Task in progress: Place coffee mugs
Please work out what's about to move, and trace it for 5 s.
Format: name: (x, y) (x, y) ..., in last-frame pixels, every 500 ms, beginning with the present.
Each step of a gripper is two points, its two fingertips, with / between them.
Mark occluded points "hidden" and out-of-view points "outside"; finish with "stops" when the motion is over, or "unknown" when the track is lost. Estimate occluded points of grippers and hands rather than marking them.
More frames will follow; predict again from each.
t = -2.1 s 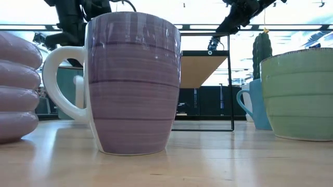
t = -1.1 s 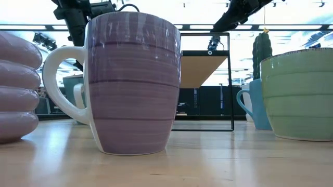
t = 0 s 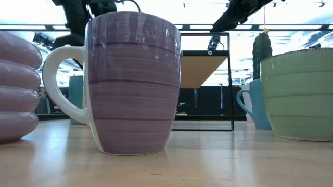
teal mug with white handle: (88, 100) (88, 100) (88, 100) (88, 100) (89, 100) (90, 100) (91, 100) (89, 100) (74, 99) (58, 98) (52, 97)
robot's left gripper: (98, 76)/(91, 77) (86, 61)/(85, 59) (71, 59)/(75, 56) (70, 81)/(78, 81) (78, 86)/(90, 87) (86, 92)/(98, 94) (91, 94)/(98, 95) (84, 97)/(87, 98) (76, 97)/(76, 97) (77, 76)/(77, 77) (64, 51)/(67, 51)
robot's right gripper: (212, 27)/(210, 32) (211, 27)/(210, 32) (211, 25)/(210, 30) (211, 20)/(209, 25) (211, 15)/(208, 21) (211, 15)/(208, 21) (212, 12)/(208, 19) stops

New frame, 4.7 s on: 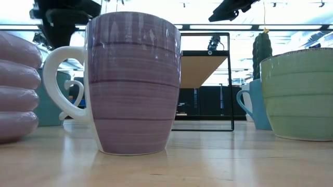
teal mug with white handle: (52, 97) (52, 97) (52, 97) (52, 97) (68, 82) (84, 66) (104, 45) (136, 27) (156, 36) (162, 40) (166, 43)
robot's left gripper: (64, 60)/(64, 61) (59, 58)/(64, 58) (49, 71)/(55, 70) (51, 81)/(54, 81) (64, 83)/(64, 83) (85, 54)/(85, 54) (101, 37)/(102, 37) (134, 25)/(134, 24) (155, 39)/(155, 38) (161, 42)/(161, 39) (164, 25)/(164, 21)
robot's right gripper: (213, 13)/(209, 20) (213, 12)/(209, 19) (214, 8)/(209, 16) (214, 7)/(209, 15) (211, 14)/(206, 22) (209, 16)/(205, 22) (211, 16)/(208, 23) (222, 15)/(219, 22) (218, 24)/(216, 31) (211, 22)/(209, 29) (202, 22)/(200, 28)

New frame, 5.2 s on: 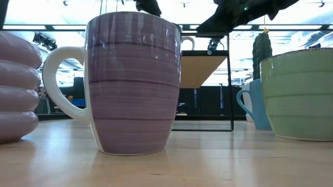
teal mug with white handle: (168, 44) (168, 44) (169, 44) (169, 44) (170, 44) (174, 45) (179, 47) (185, 48) (189, 49) stops
robot's left gripper: (159, 18)/(160, 15) (141, 22)/(142, 19) (141, 41)/(142, 38) (132, 57)/(133, 55) (130, 54)/(130, 51) stops
robot's right gripper: (196, 30)/(195, 35) (187, 37)/(186, 43) (182, 40)/(182, 45) (181, 39)/(181, 42) (181, 40)/(181, 42) (182, 43)/(182, 44) (193, 44)/(193, 45) (201, 47)/(201, 48) (205, 49)/(204, 50) stops

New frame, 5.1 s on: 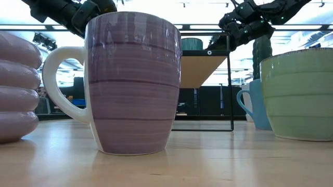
robot's left gripper: (130, 55)/(129, 52) (129, 57)/(128, 54) (120, 61)/(119, 57) (73, 45)/(70, 37) (30, 9)/outside outside outside outside outside outside outside
robot's right gripper: (205, 50)/(204, 52) (204, 43)/(204, 48) (211, 28)/(209, 36) (223, 14)/(222, 23) (229, 4)/(224, 16) (228, 1)/(219, 16) (223, 0)/(215, 14) (220, 5)/(212, 18) stops

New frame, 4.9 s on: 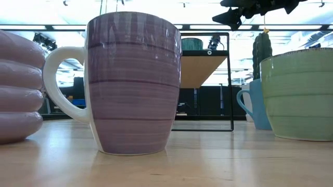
pink ribbed mug: (5, 86) (8, 86) (8, 86) (8, 86) (9, 86) (12, 87) (12, 88) (18, 75) (53, 57) (81, 53) (105, 48)
robot's left gripper: outside outside outside outside outside outside outside outside (32, 54)/(27, 53) (66, 49)/(63, 49) (89, 45)/(87, 45)

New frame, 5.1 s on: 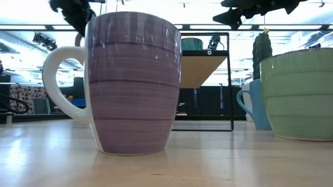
robot's left gripper: (94, 43)/(93, 43) (116, 42)/(115, 42) (130, 47)/(130, 47) (137, 49)/(136, 48) (140, 48)/(139, 48) (143, 55)/(142, 54) (146, 59)/(145, 59) (148, 58)/(148, 57) (151, 56)/(150, 55) (152, 55)/(150, 54) (149, 50)/(147, 48)

